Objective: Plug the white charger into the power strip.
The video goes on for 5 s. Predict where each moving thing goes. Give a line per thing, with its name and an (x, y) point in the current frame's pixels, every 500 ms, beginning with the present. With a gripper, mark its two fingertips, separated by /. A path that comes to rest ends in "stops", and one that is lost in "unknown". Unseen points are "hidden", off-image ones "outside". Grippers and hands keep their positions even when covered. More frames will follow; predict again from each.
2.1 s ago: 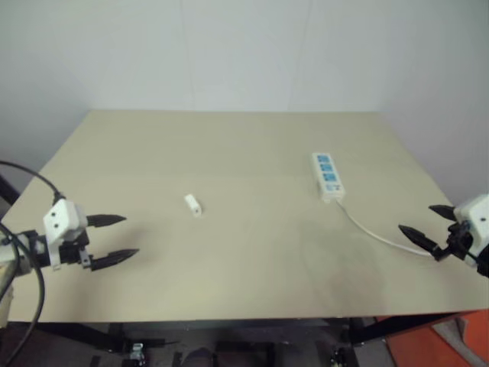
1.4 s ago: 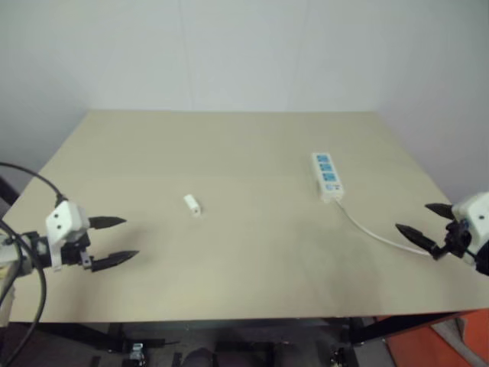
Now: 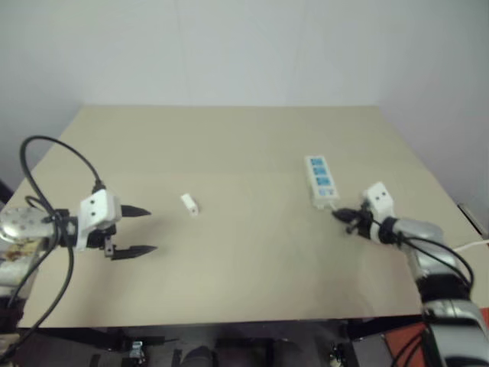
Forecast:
white power strip with blue sockets: (322, 181) (316, 206) (316, 206) (316, 206) (315, 206) (315, 206) (313, 206) (311, 206) (313, 208) stops
left gripper: (151, 213)/(157, 247) (159, 209)/(163, 243) (160, 210)/(163, 244) (160, 210)/(164, 243) (161, 209)/(165, 243) (175, 200)/(172, 234) (190, 198)/(175, 227) (200, 202)/(172, 224) (199, 197)/(176, 217) (198, 200)/(177, 219) (194, 203)/(180, 216)
right gripper: (336, 209)/(331, 213) (342, 229)/(331, 236) (350, 220)/(323, 229) (341, 219)/(315, 225) (335, 220)/(309, 223) (335, 219)/(308, 221) (334, 218)/(307, 221) (332, 217)/(306, 221) (334, 219)/(307, 223) stops

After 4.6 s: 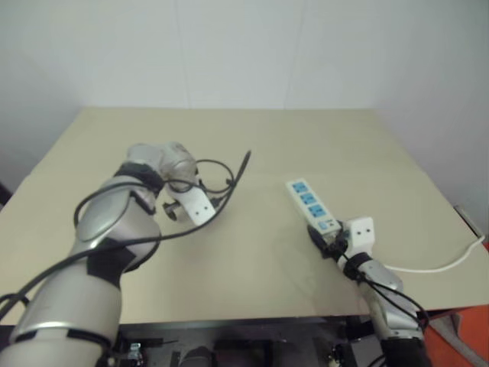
white charger: hidden hidden hidden (225, 144) (212, 181) (212, 222) (225, 232) (231, 233) (234, 235) (236, 238) (238, 240)
white power strip with blue sockets: (313, 208) (314, 209) (298, 207) (272, 202) (238, 227) (226, 248) stops
left gripper: (197, 200)/(176, 220) (193, 203)/(181, 215) (205, 183)/(201, 194) (228, 147)/(230, 162) (220, 174)/(224, 188) (220, 214)/(223, 226) (232, 226)/(235, 238) (238, 226)/(241, 238) (241, 226)/(244, 239) (242, 230)/(245, 243) (243, 234)/(246, 247)
right gripper: (335, 220)/(307, 224) (335, 221)/(308, 225) (322, 215)/(298, 224) (299, 204)/(279, 221) (266, 218)/(257, 244) (251, 233)/(248, 263) stops

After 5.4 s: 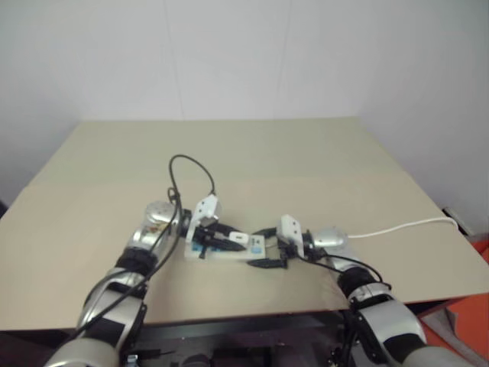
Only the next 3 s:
white charger: (238, 242) (238, 244) (238, 245) (238, 245) (237, 245) (242, 239) (256, 241)
white power strip with blue sockets: (225, 248) (225, 249) (225, 250) (225, 250) (225, 249) (229, 243) (241, 245)
left gripper: (244, 236)/(247, 249) (244, 237)/(247, 251) (244, 238)/(247, 252) (243, 238)/(246, 255) (232, 235)/(230, 265) (185, 229)/(180, 260) (159, 229)/(157, 261)
right gripper: (251, 234)/(246, 263) (251, 236)/(247, 265) (251, 237)/(247, 265) (250, 237)/(246, 265) (250, 236)/(246, 264) (261, 230)/(257, 260) (303, 223)/(303, 257)

